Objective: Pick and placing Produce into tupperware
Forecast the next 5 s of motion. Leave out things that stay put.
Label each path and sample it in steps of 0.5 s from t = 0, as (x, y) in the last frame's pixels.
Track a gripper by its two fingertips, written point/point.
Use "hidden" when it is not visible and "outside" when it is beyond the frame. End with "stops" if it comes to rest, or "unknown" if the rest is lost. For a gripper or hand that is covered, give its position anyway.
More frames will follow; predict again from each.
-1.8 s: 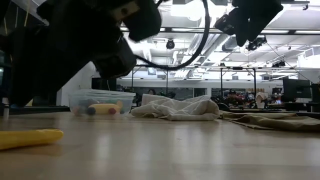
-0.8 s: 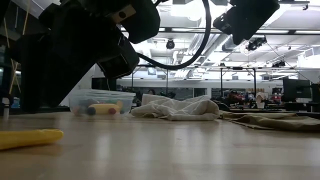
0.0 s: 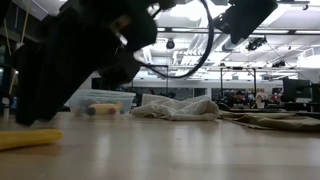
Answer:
yellow toy corn: (26, 138) (26, 138) (8, 136) (12, 136) (15, 136) (14, 132) (79, 99) (159, 67) (190, 17) hidden hidden
robot's left gripper: (44, 139)/(63, 138) (39, 153)/(57, 153) (27, 153)/(43, 155) (30, 153)/(47, 155) (35, 154)/(39, 154) (30, 152)/(33, 152) (97, 119)/(99, 118) (166, 72)/(167, 71) (190, 17)/(191, 16) outside outside
robot's right gripper: (244, 39)/(236, 44) (243, 39)/(236, 44) (242, 38)/(234, 43) (238, 39)/(231, 44) (236, 41)/(229, 45) (236, 41)/(229, 45) (217, 12)/(211, 18) outside outside outside outside

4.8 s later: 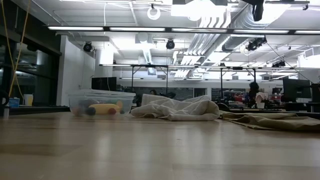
yellow toy corn: hidden hidden (91, 16) (96, 39) (99, 67) (102, 86) (100, 94) (101, 103) (103, 109) stops
robot's left gripper: outside outside (90, 10)/(90, 9) (97, 35)/(97, 35) (101, 61)/(102, 61) (106, 83)/(106, 83) (104, 90)/(104, 90) (103, 92)/(105, 91) (110, 73)/(112, 70) outside outside
robot's right gripper: outside outside/(222, 1) (210, 11)/(212, 17) (204, 20)/(206, 27) (204, 21)/(206, 28) (205, 24)/(207, 30) (205, 25)/(208, 31) (205, 25)/(208, 31) (207, 10)/(208, 17) outside outside

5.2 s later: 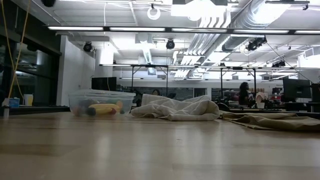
robot's left gripper: outside outside outside outside outside (61, 9)/(61, 9) (57, 26)/(57, 26) stops

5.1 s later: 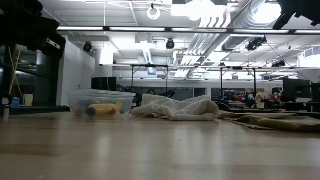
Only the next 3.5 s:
robot's right gripper: outside (256, 5)/(256, 5) (250, 35)/(250, 35) (249, 47)/(249, 47) stops

